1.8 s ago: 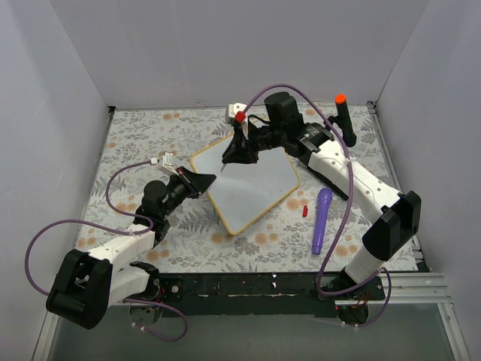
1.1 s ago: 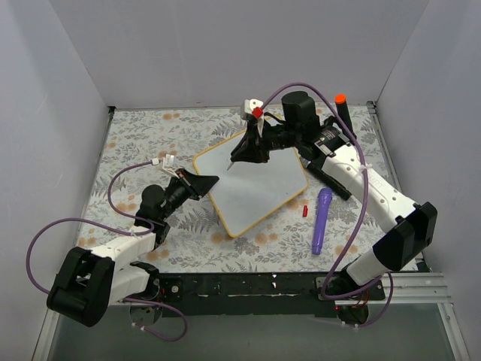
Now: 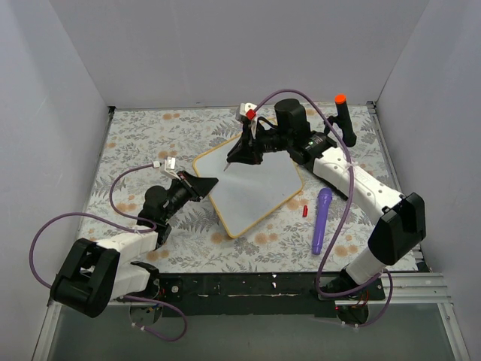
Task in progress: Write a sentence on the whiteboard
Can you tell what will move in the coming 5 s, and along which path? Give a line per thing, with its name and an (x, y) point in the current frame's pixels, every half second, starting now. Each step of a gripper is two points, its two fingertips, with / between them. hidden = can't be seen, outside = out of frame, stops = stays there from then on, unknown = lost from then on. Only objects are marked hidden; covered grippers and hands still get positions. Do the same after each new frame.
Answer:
robot's right gripper: (226, 158)/(227, 157) (226, 157)/(226, 155) (224, 154)/(225, 153) (223, 156)/(224, 154) (222, 155)/(223, 154) (219, 157)/(219, 156) (220, 160)/(220, 159) (223, 160)/(223, 158) (226, 162)/(226, 160) (225, 166)/(225, 165) (222, 168)/(223, 166)

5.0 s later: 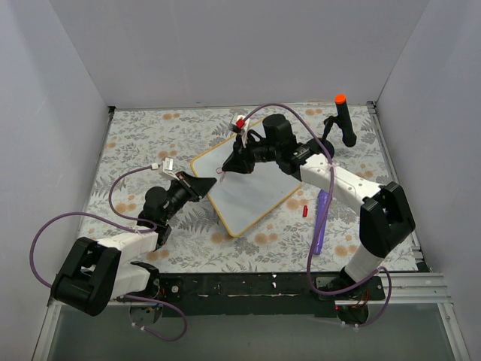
white marker with red tip: (226, 170) (236, 161) (240, 159) (244, 159) (247, 159) (239, 161) (237, 161) (233, 161) (226, 162) stops
robot's right gripper: (222, 167)/(223, 166) (228, 161)/(229, 159) (245, 151)/(245, 150) (244, 154)/(244, 153) (243, 156)/(243, 154) (235, 159)/(235, 157) (233, 158)/(233, 157) (229, 158)/(229, 156) (223, 159)/(223, 157) stops

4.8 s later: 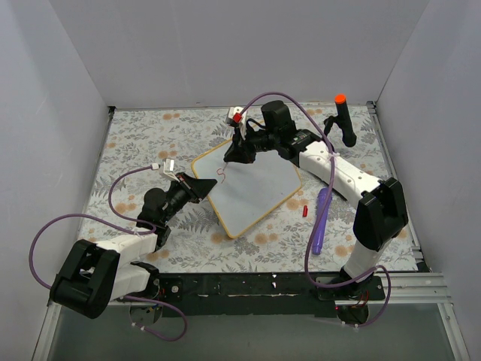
robot's right gripper: (223, 159)/(224, 157) (226, 154)/(227, 152) (226, 153)/(226, 152) (224, 150)/(224, 149) (226, 158)/(227, 156) (230, 164)/(230, 163) (231, 155)/(231, 153) (231, 155)/(231, 153) (230, 156)/(231, 155) (232, 162)/(233, 161) (230, 154)/(230, 153)

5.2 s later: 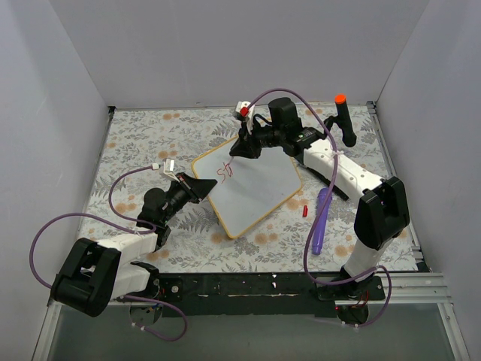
white marker with red tip: (233, 156) (234, 157) (234, 159) (234, 160) (238, 160) (243, 160) (244, 163) (244, 164) (244, 164) (243, 163) (240, 159)
robot's right gripper: (230, 152)/(230, 151) (230, 154)/(231, 153) (230, 156)/(231, 154) (231, 157)/(232, 155) (234, 158)/(234, 156) (240, 157)/(240, 155) (240, 160)/(241, 158) (240, 161)/(241, 159) (240, 161)/(240, 159) (239, 161)/(240, 159) (236, 156)/(236, 155)

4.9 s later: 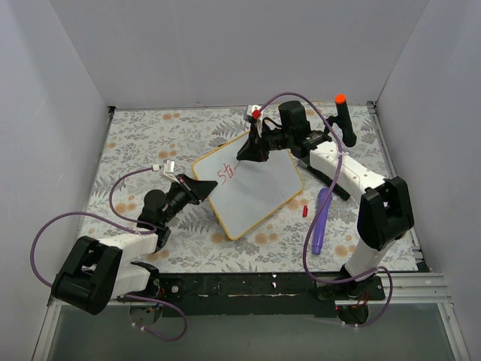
white marker with red tip: (240, 159) (239, 158) (239, 157) (242, 157) (241, 160) (239, 158) (242, 155) (249, 153) stops
robot's right gripper: (236, 157)/(237, 155) (234, 156)/(235, 154) (235, 154)/(236, 153) (239, 153)/(239, 152) (237, 158)/(237, 156) (235, 155)/(235, 153) (235, 153)/(235, 151) (250, 147)/(250, 146) (250, 150)/(250, 149) (250, 151)/(251, 149) (248, 153)/(248, 152)

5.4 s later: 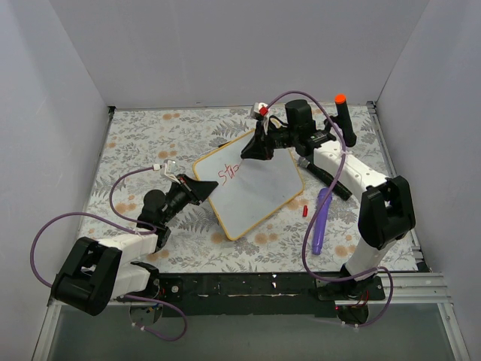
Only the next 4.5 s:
white marker with red tip: (244, 158) (244, 153) (245, 156) (246, 158) (245, 156) (245, 152) (249, 153) (250, 156) (253, 152) (253, 147)
robot's right gripper: (240, 155)/(241, 153) (241, 150)/(241, 149) (241, 150)/(241, 148) (242, 156)/(242, 155) (241, 152)/(241, 151) (242, 148)/(242, 146) (245, 151)/(245, 150) (245, 153)/(246, 152) (250, 149)/(250, 148) (250, 144)/(251, 142)

